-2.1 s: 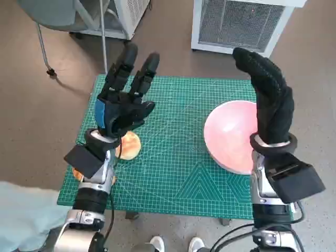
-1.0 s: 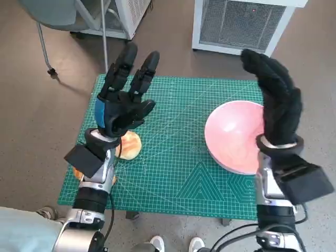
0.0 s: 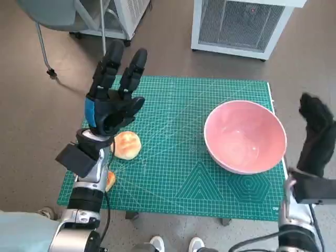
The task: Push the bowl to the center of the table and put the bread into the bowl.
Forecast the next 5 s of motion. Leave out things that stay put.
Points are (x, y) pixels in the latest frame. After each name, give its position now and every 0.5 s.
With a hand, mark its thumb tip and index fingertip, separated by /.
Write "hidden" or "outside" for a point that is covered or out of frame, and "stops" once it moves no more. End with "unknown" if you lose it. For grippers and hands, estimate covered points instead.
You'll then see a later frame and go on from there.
pink bowl: (245, 137) (244, 137) (225, 130) (208, 129) (196, 128) (194, 128) (192, 127) stops
hand on the left: (144, 99)/(144, 50) (145, 99)/(145, 51) (142, 99)/(142, 51) (136, 100)/(135, 53) (129, 103)/(127, 56) (112, 114)/(112, 66) (94, 124)/(97, 75) (81, 140)/(90, 91) (74, 165)/(95, 118) (84, 180)/(110, 141) (90, 187)/(116, 152)
hand on the right: (335, 122)/(303, 96) (317, 122)/(287, 106) (294, 108)/(265, 97) (272, 97)/(244, 89) (262, 89)/(232, 81) (273, 89)/(237, 71) (285, 89)/(242, 60) (288, 91)/(242, 56) (279, 96)/(233, 60) stops

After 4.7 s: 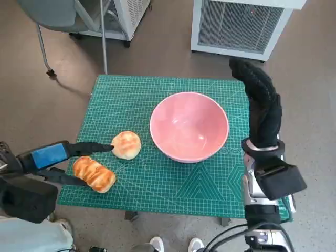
long striped bread: (95, 174) (95, 174) (95, 172) (95, 166) (94, 165) (106, 158) (139, 136) (171, 115) (190, 107) (188, 123) (183, 136)
hand on the left: (87, 184)/(114, 147) (91, 188)/(117, 155) (95, 188)/(119, 159) (95, 181)/(117, 159) (93, 180)/(116, 161) (104, 174)/(129, 155) (136, 154)/(163, 135) (167, 133)/(197, 114) (185, 125)/(215, 107) (181, 132)/(211, 111) (164, 135)/(200, 102)
hand on the right: (278, 95)/(231, 60) (280, 96)/(233, 61) (282, 96)/(234, 61) (283, 97)/(235, 62) (285, 97)/(236, 62) (288, 97)/(239, 62) (290, 97)/(240, 62) (292, 98)/(242, 63) (294, 99)/(244, 63) stops

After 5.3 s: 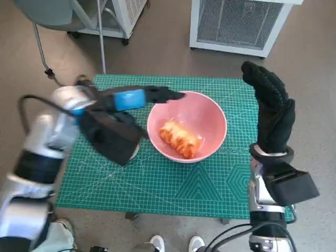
long striped bread: (180, 139) (191, 131) stops
round bread bun: (127, 145) (127, 145) (127, 145) (127, 145) (127, 145) (127, 145) (127, 138) (128, 113) (143, 96) (169, 107) (169, 109)
hand on the left: (149, 138)/(185, 95) (119, 139)/(151, 87) (107, 146)/(135, 96) (112, 152)/(137, 108) (117, 156)/(142, 122) (121, 157)/(144, 131) (122, 150)/(144, 131) (124, 128)/(146, 107) (138, 112)/(162, 89) (163, 122)/(187, 102) (162, 125)/(191, 101)
hand on the right: (292, 100)/(244, 64) (289, 100)/(241, 65) (285, 100)/(237, 66) (285, 100)/(237, 66) (290, 99)/(240, 65) (292, 98)/(242, 64) (293, 98)/(243, 64) (293, 98)/(243, 65) (293, 99)/(243, 65) (293, 101)/(243, 66) (295, 102)/(245, 67)

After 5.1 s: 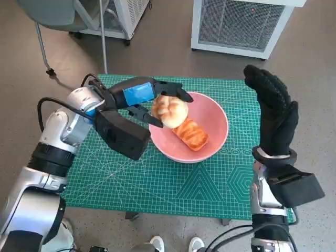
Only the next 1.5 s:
round bread bun: (170, 110) (175, 134) (176, 144) (176, 144)
hand on the left: (162, 126)/(192, 101) (165, 124)/(195, 84) (158, 110)/(182, 64) (143, 93)/(158, 38)
hand on the right: (296, 102)/(246, 67) (295, 100)/(245, 65) (298, 92)/(246, 56) (310, 77)/(251, 38)

